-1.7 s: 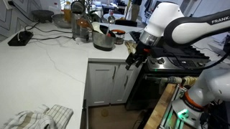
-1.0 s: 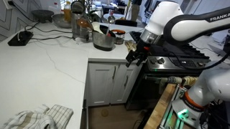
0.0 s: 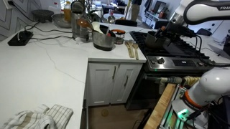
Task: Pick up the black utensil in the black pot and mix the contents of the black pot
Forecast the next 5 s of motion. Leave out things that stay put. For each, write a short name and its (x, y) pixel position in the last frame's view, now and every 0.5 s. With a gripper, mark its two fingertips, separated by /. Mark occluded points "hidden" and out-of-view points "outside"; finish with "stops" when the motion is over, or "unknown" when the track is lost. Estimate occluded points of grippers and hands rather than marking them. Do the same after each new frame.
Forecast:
gripper: (166, 46)/(155, 43) (171, 43)/(160, 40) (172, 41)/(161, 37) (176, 37)/(167, 31) (177, 34)/(168, 28) (175, 33)/(167, 28) (174, 32)/(166, 27) (172, 32)/(164, 28) (170, 33)/(162, 29) (166, 33)/(162, 31) (166, 31)/(163, 30)

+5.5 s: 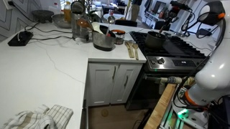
black utensil: (161, 31) (160, 30) (161, 29) (162, 30) (160, 30) (156, 31) (153, 31) (158, 30) (158, 31) (154, 31) (153, 31)
gripper: (167, 26)/(164, 25) (167, 23)/(163, 22) (167, 23)/(163, 22) (170, 22)/(166, 22) (166, 19)/(162, 18) (158, 21)/(155, 20) (157, 23)/(154, 22) (162, 24)/(158, 24) (163, 24)/(159, 24) (160, 22)/(157, 21) (156, 22)/(153, 21)

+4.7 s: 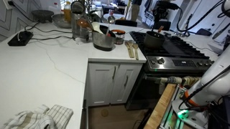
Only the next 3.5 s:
gripper: (158, 22)/(155, 21) (158, 23)/(154, 22) (163, 26)/(160, 26) (166, 26)/(162, 26) (165, 23)/(159, 22) (166, 17)/(156, 16) (169, 16)/(158, 15) (177, 16)/(165, 16)

